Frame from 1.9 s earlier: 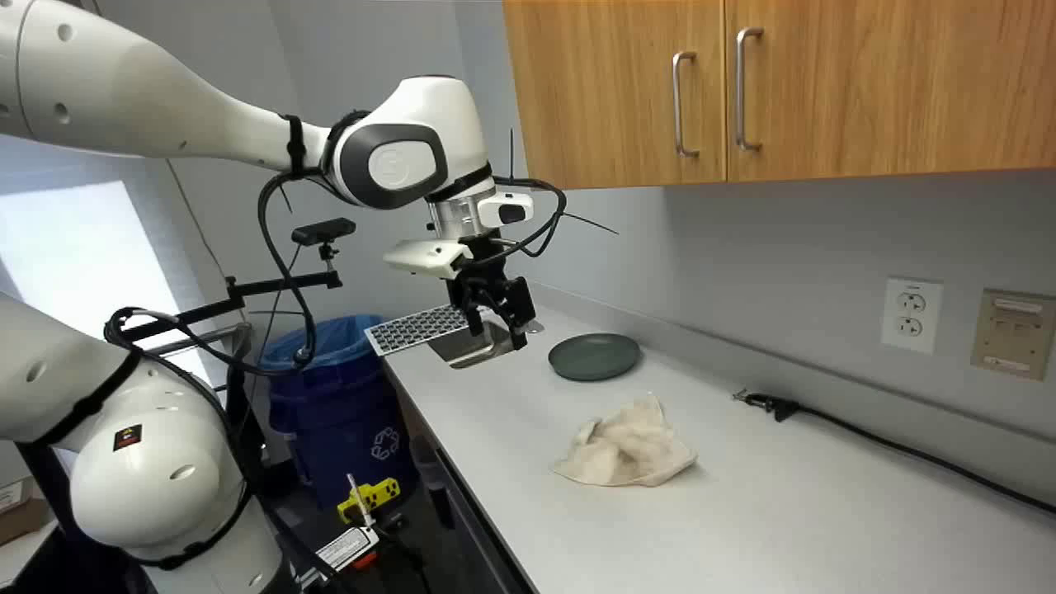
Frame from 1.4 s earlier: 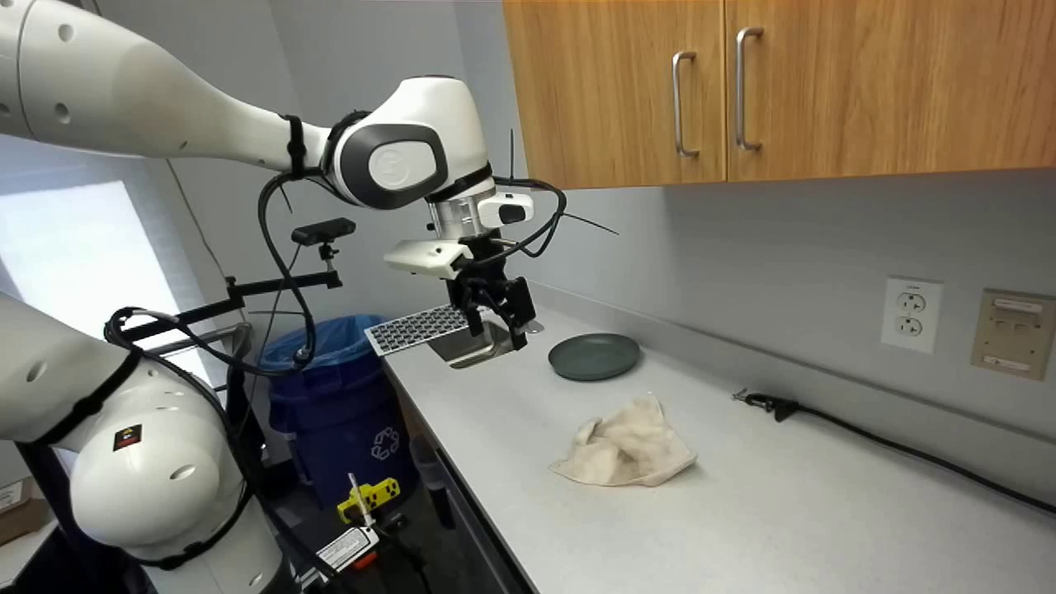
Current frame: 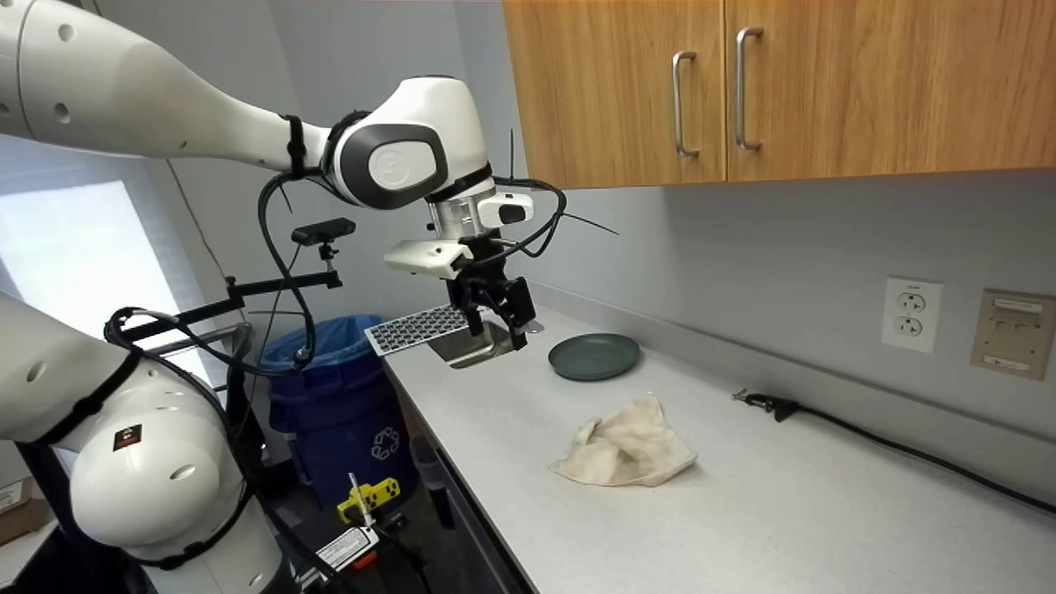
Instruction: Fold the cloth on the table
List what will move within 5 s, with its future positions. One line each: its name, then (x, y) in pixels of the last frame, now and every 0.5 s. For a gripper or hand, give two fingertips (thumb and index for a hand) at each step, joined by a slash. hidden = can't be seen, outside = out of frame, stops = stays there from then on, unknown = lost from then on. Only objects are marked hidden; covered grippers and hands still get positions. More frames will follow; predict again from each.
human hand: outside outside outside outside (76, 561)/(64, 573) (76, 569)/(66, 580) (74, 547)/(70, 559) (59, 439)/(79, 441) outside outside (73, 439)/(79, 462)
gripper: (521, 346)/(481, 335) (521, 346)/(481, 335) (521, 346)/(481, 335) (521, 346)/(481, 335) (521, 346)/(481, 335) (519, 346)/(479, 336) (530, 355)/(490, 344) (565, 383)/(526, 369) (579, 422)/(542, 404) (597, 436)/(562, 414) (606, 435)/(570, 414)

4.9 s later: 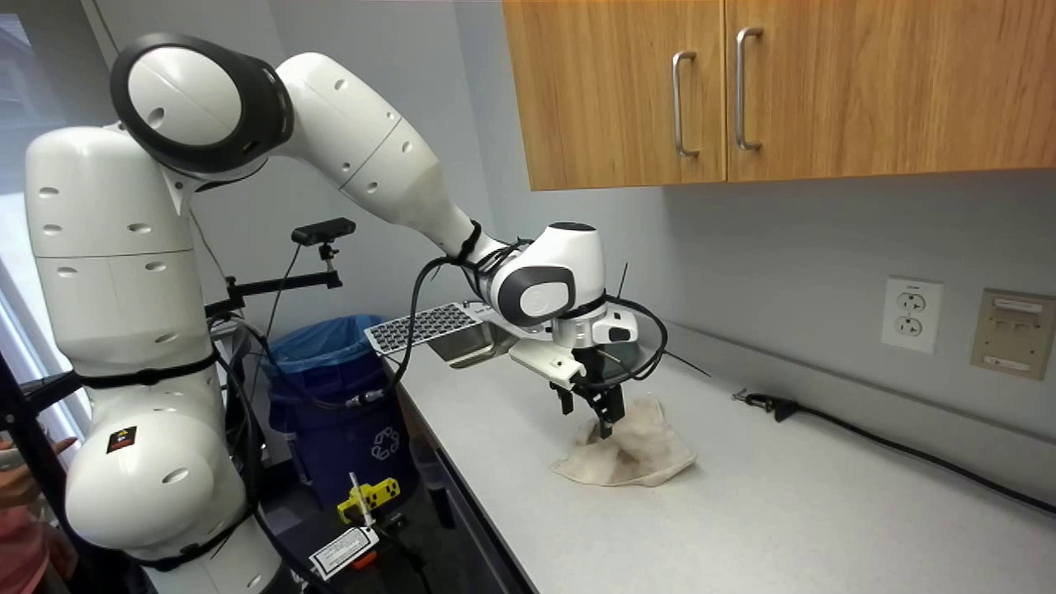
human hand: (73, 439)/(79, 462) outside outside outside outside outside outside outside (99, 401)/(105, 421) (87, 364)/(97, 395) (85, 366)/(95, 396)
gripper: (605, 435)/(570, 414) (609, 435)/(573, 414) (640, 446)/(602, 421) (670, 460)/(631, 432) (693, 473)/(653, 443) (702, 477)/(665, 449) (696, 470)/(681, 459) (691, 458)/(690, 457) (668, 422)/(668, 422) (633, 405)/(633, 405) (611, 380)/(611, 380)

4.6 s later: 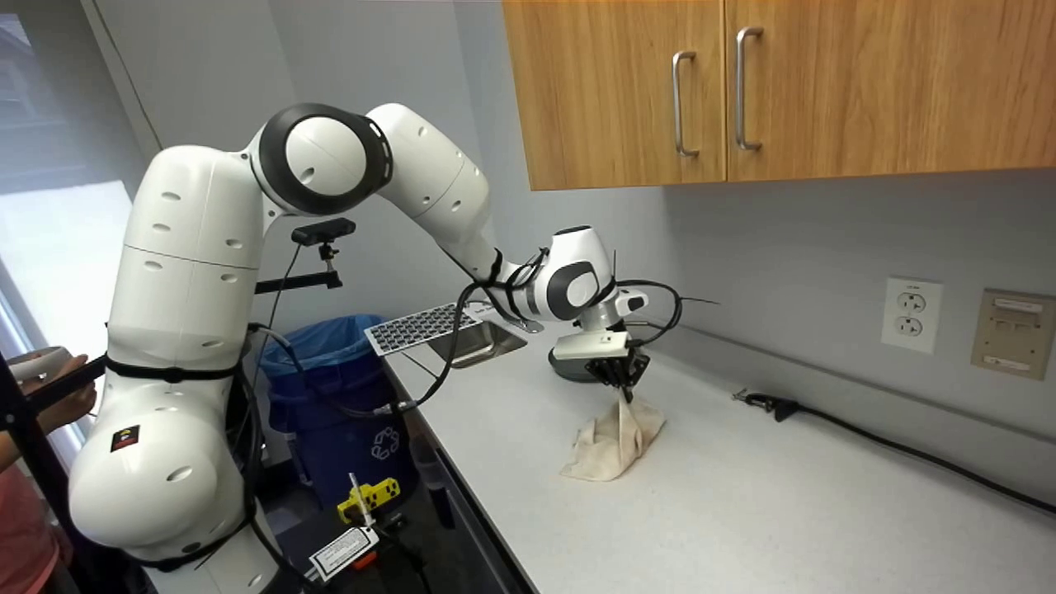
human hand: (84, 356)/(96, 389) (85, 369)/(95, 398) (86, 381)/(95, 406) (87, 390)/(94, 411) (86, 382)/(96, 404) (87, 373)/(97, 396) (90, 405)/(99, 423) outside outside outside outside
gripper: (629, 400)/(628, 400) (607, 376)/(606, 376) (578, 387)/(577, 387) (564, 415)/(561, 415) (575, 426)/(549, 425) (589, 412)/(551, 411) (598, 394)/(560, 398) (612, 395)/(575, 402) (622, 386)/(587, 394) (623, 392)/(589, 399) (619, 401)/(605, 403)

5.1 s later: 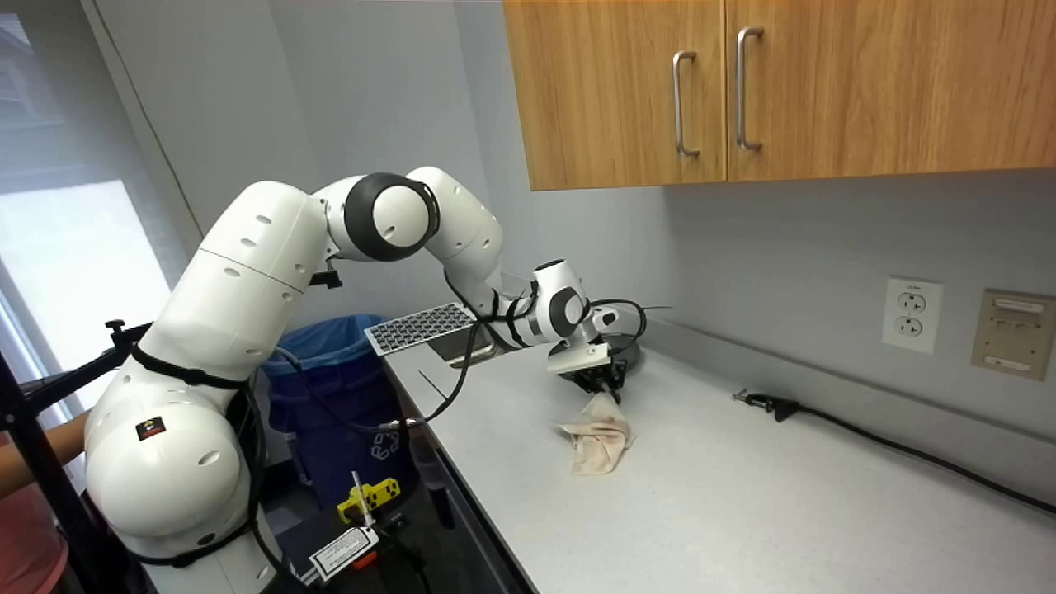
beige cloth: (597, 436) (599, 425) (601, 414) (599, 421) (594, 431) (583, 436) stops
human hand: outside outside (68, 365)/(76, 399) (55, 413)/(63, 433) (84, 417)/(90, 436) (85, 408)/(93, 428) (86, 393)/(91, 416) (74, 364)/(72, 395) (58, 344)/(43, 379) (21, 337)/(10, 371) outside
gripper: (619, 401)/(607, 403) (617, 387)/(616, 387) (621, 365)/(619, 365) (619, 388)/(617, 388) (604, 420)/(602, 420) (582, 438)/(580, 438) (591, 436)/(576, 434) (601, 416)/(566, 413) (597, 393)/(561, 393) (588, 370)/(551, 371) (573, 359)/(537, 360)

